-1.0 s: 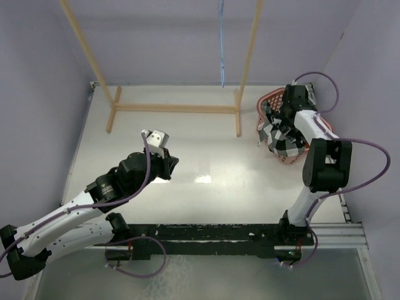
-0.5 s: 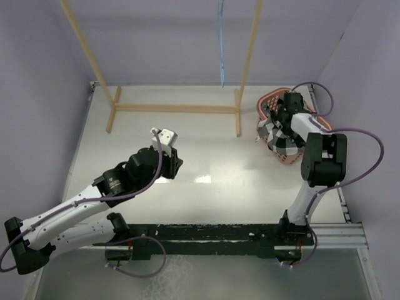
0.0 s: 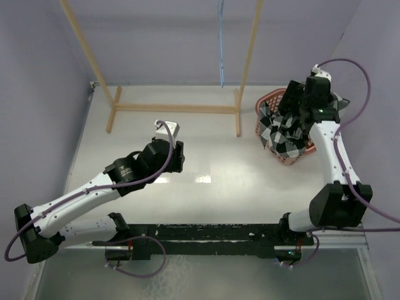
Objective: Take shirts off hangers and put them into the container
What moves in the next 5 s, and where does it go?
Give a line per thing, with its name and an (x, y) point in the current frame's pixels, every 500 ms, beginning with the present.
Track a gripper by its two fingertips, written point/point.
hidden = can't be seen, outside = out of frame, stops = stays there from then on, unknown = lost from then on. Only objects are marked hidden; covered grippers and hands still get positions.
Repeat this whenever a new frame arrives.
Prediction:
robot's right gripper: (284, 103)/(306, 111) (285, 101)/(307, 109) (275, 105)/(291, 117) (277, 109)/(299, 118) (277, 113)/(290, 129) (279, 79)/(271, 95) (282, 90)/(272, 104) (272, 119)/(260, 137) (276, 101)/(269, 112) (305, 95)/(305, 95) (290, 135)/(290, 135)

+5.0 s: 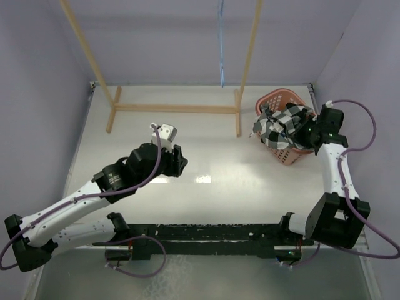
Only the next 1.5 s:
robot's left gripper: (176, 156)/(187, 160) (175, 157)/(185, 161) (172, 153)/(184, 157) (158, 146)/(173, 147)
robot's right gripper: (290, 135)/(290, 135) (287, 137)/(287, 137) (299, 102)/(312, 111) (287, 119)/(307, 124)

